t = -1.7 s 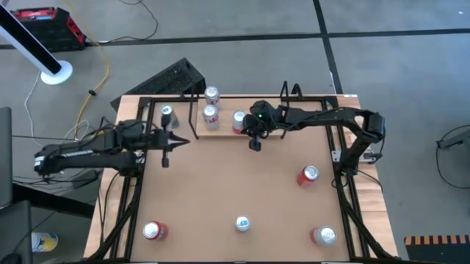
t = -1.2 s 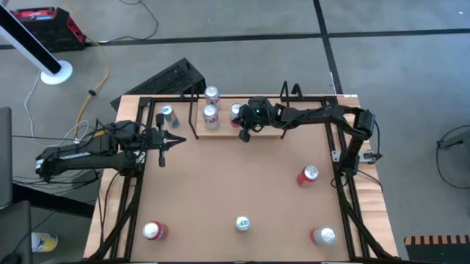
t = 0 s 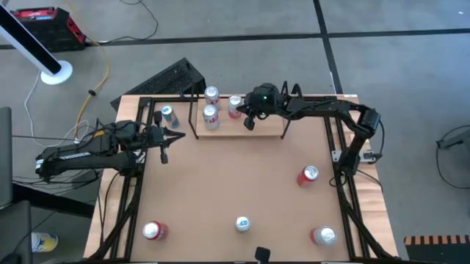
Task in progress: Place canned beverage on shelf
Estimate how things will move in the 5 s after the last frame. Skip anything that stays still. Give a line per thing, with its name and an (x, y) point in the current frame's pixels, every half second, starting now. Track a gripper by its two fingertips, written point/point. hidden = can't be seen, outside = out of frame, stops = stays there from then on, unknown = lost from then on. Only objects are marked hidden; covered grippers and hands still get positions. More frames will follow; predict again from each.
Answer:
robot's right gripper: (236, 109)/(237, 109) (235, 106)/(235, 106) (235, 102)/(235, 101) (234, 104)/(234, 104) (272, 145)/(272, 144) (303, 194)/(304, 194) (326, 230)/(330, 229) (323, 239)/(338, 232) (322, 240)/(337, 233) (320, 242)/(334, 234) (315, 228)/(326, 221)

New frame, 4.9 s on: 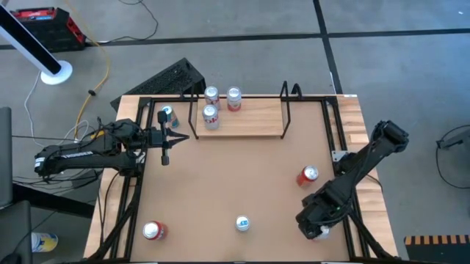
silver can with red band: (319, 232) (304, 205) (300, 199) (297, 199) (293, 199) (281, 193) (256, 166) (240, 132) (233, 117) stops
robot's right gripper: (317, 233)/(329, 225) (311, 222)/(318, 218) (304, 212)/(313, 207) (298, 211)/(312, 202) (291, 212)/(304, 206) (282, 211)/(291, 202) (251, 174)/(258, 161) (231, 130)/(236, 118) (225, 120)/(234, 110) (226, 122)/(235, 112) (227, 124)/(236, 113)

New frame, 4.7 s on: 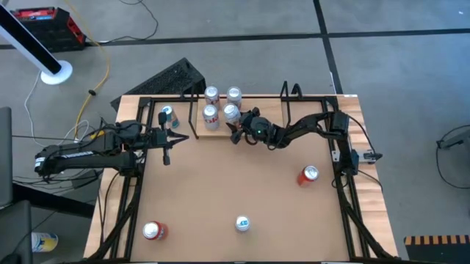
robot's right gripper: (226, 122)/(235, 112) (227, 124)/(236, 114) (227, 124)/(237, 113) (224, 121)/(234, 109) (225, 114)/(235, 100) (241, 131)/(250, 117) (245, 132)/(247, 130) (240, 134)/(240, 134) (237, 128)/(237, 128) (234, 125)/(235, 125) (235, 121)/(235, 121)

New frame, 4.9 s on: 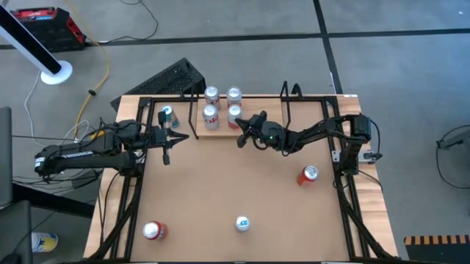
robot's left gripper: (189, 136)/(189, 136) (189, 137)/(189, 137) (189, 137)/(189, 137) (189, 138)/(189, 138) (189, 138)/(189, 138) (189, 138)/(189, 138) (183, 125)/(183, 125) (169, 111)/(169, 111) (172, 123)/(177, 128) (178, 171)/(175, 178) (156, 228)/(147, 238)
robot's right gripper: (236, 119)/(236, 119) (240, 122)/(240, 122) (231, 120)/(232, 120) (226, 123)/(226, 123) (228, 115)/(228, 115) (229, 114)/(229, 114) (240, 134)/(240, 133) (257, 160)/(257, 160) (263, 167)/(263, 167) (254, 164)/(254, 164) (242, 161)/(243, 160)

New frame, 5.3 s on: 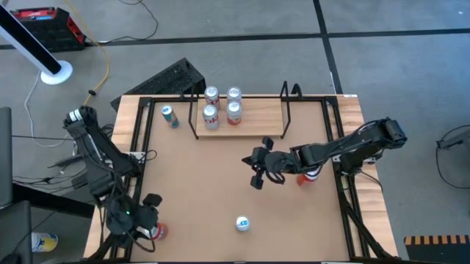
red soda can: (155, 231) (155, 231) (155, 231) (155, 231) (157, 231) (166, 220) (182, 201) (196, 184) (209, 174) stops
robot's left gripper: (157, 229)/(150, 240) (165, 219)/(156, 234) (161, 225)/(150, 242) (157, 220)/(147, 236) (158, 220)/(147, 234) (164, 216)/(154, 229) (180, 198)/(170, 211) (203, 173)/(195, 187) (212, 162)/(206, 175) (214, 165)/(209, 179) (209, 159)/(204, 174)
robot's right gripper: (242, 160)/(242, 159) (243, 161)/(243, 160) (243, 161)/(243, 160) (242, 161)/(242, 160) (242, 161)/(242, 160) (250, 173)/(250, 173) (261, 170)/(261, 169) (261, 161)/(261, 160) (255, 156)/(255, 156) (251, 157)/(251, 156) (249, 155)/(249, 154)

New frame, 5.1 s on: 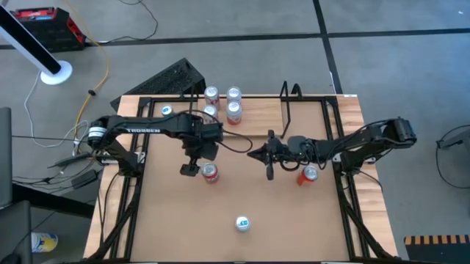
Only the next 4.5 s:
red soda can: (210, 173) (210, 173) (210, 173) (210, 173) (209, 173) (212, 170) (226, 157) (251, 122) (255, 105) (252, 100)
robot's left gripper: (204, 156)/(198, 172) (191, 154)/(187, 170) (196, 155)/(192, 172) (195, 152)/(193, 169) (195, 152)/(193, 169) (195, 152)/(192, 170) (192, 154)/(190, 171) (192, 155)/(190, 171) stops
robot's right gripper: (247, 154)/(247, 154) (235, 155)/(235, 152) (212, 172)/(211, 159) (207, 179)/(206, 162) (206, 177)/(206, 160) (206, 177)/(206, 162) (219, 164)/(219, 148) (246, 118)/(251, 105) (250, 98)/(255, 87) (245, 98)/(250, 87)

